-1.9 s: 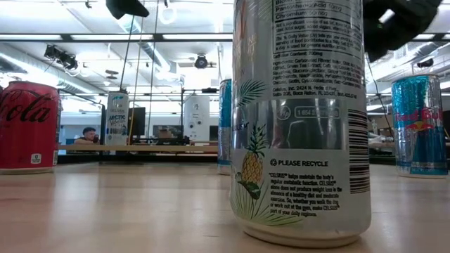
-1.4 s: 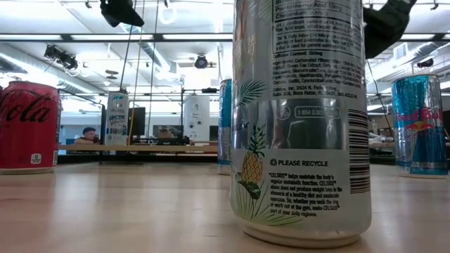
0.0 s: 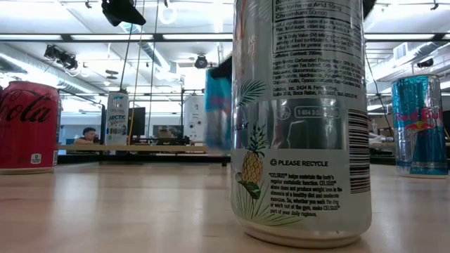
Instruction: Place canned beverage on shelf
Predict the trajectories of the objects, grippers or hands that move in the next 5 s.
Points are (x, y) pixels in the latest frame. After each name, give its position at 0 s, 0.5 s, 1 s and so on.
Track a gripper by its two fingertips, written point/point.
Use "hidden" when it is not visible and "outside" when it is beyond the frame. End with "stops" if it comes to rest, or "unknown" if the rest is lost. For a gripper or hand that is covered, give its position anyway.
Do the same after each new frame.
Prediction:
blue Red Bull can: (223, 112) (213, 95) (203, 79) (194, 81) (186, 104) (183, 100) (180, 98) (183, 117) stops
robot's right gripper: (210, 73)/(211, 86) (197, 45)/(202, 55) (209, 43)/(215, 52) (186, 56)/(193, 65) (177, 78)/(185, 85) (177, 83)/(185, 90) (174, 72)/(182, 79) (174, 93)/(183, 100) (174, 99)/(183, 105) (170, 94)/(182, 103) (172, 75)/(184, 86)

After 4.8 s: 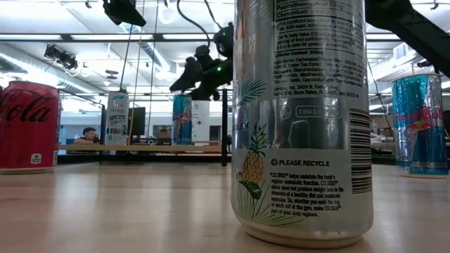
blue Red Bull can: (182, 120) (182, 120) (182, 120) (182, 120) (183, 120) (183, 120) (187, 121) (188, 121) (186, 120) (187, 119) (192, 121)
robot's left gripper: (145, 24)/(131, 0) (145, 24)/(131, 0) (146, 23)/outside (145, 24)/(130, 1) (145, 24)/(131, 0) (145, 24)/(131, 0) (145, 24)/(130, 0) (145, 24)/(130, 1) (145, 24)/(130, 1) (145, 25)/(129, 2) (140, 29)/(125, 7)
robot's right gripper: (170, 88)/(182, 98) (186, 62)/(197, 74) (182, 74)/(193, 86) (179, 84)/(191, 93) (176, 93)/(188, 99) (177, 98)/(188, 102) (183, 100)/(192, 103) (183, 99)/(191, 103) (183, 98)/(191, 102) (180, 95)/(188, 99) (185, 99)/(192, 103)

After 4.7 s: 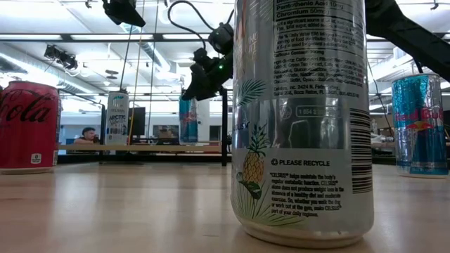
blue Red Bull can: (188, 119) (195, 121) (203, 121) (208, 122) stops
white pineapple Celsius can: (302, 105) (302, 105) (302, 105) (299, 105) (295, 105) stops
robot's left gripper: (145, 25)/(129, 2) (140, 30)/(125, 7) (140, 30)/(124, 7) (139, 30)/(124, 8) (139, 30)/(124, 8) (139, 30)/(124, 8) (139, 31)/(125, 10) (109, 56)/(101, 36) (73, 68)/(75, 52) (51, 88)/(52, 76) (48, 84)/(47, 67)
robot's right gripper: (182, 98)/(190, 101) (185, 99)/(192, 103) (199, 99)/(207, 103) (203, 103)/(211, 106) (202, 103)/(211, 106) (202, 105)/(211, 108) (202, 84)/(212, 90) (216, 50)/(223, 62) (220, 53)/(226, 66) stops

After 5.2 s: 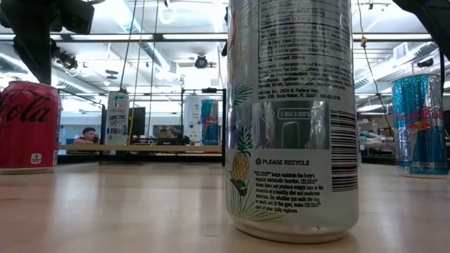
red Coca-Cola can: (28, 128) (28, 128) (28, 128) (21, 127) (20, 126) (20, 126) (22, 126) (24, 126) (38, 121) (78, 105) (116, 92)
robot's left gripper: (49, 85)/(49, 69) (49, 91)/(48, 79) (44, 98)/(41, 90) (36, 99)/(29, 91) (35, 99)/(30, 91) (37, 100)/(30, 91) (39, 111)/(32, 104) (41, 111)/(35, 104) (48, 109)/(43, 102) (63, 109)/(62, 101) (118, 77)/(125, 67)

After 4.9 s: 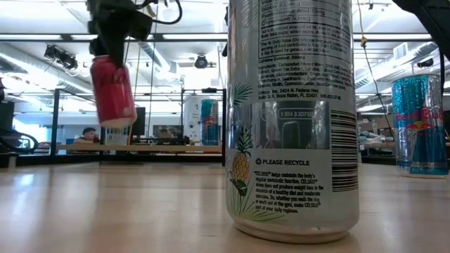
red Coca-Cola can: (113, 91) (137, 94) (150, 105) (149, 115) (149, 118) (148, 119) (148, 120) (148, 121) stops
robot's left gripper: (114, 79)/(120, 68) (144, 76)/(152, 70) (148, 96)/(157, 92) (150, 107)/(159, 105) (147, 108)/(157, 106) (147, 108)/(157, 106) (146, 108)/(157, 106) (146, 110)/(158, 107) (145, 114)/(157, 112) stops
robot's right gripper: (222, 55)/(227, 67) (222, 54)/(227, 66) (222, 55)/(227, 67) (222, 54)/(227, 66) (222, 54)/(227, 66) (222, 54)/(227, 66) (222, 54)/(227, 66) (222, 54)/(227, 66) (223, 55)/(229, 67) (224, 56)/(229, 68) (212, 47)/(218, 58)

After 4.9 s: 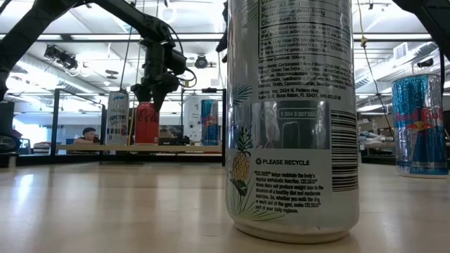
robot's left gripper: (145, 116)/(156, 113) (145, 116)/(157, 113) (146, 116)/(157, 114) (148, 116)/(160, 114) (149, 116)/(161, 113) (149, 116)/(161, 112) (147, 119)/(162, 114) (150, 112)/(164, 107) (151, 87)/(164, 79) (151, 57)/(161, 45) (149, 43)/(157, 26)
robot's right gripper: (215, 50)/(221, 62) (199, 28)/(206, 39) (193, 8)/(201, 20) (193, 6)/(201, 18) (193, 6)/(201, 18) (193, 6)/(201, 18) (193, 6)/(201, 18) (193, 6)/(201, 18) (193, 6)/(201, 17) (193, 5)/(201, 17) outside/(201, 16)

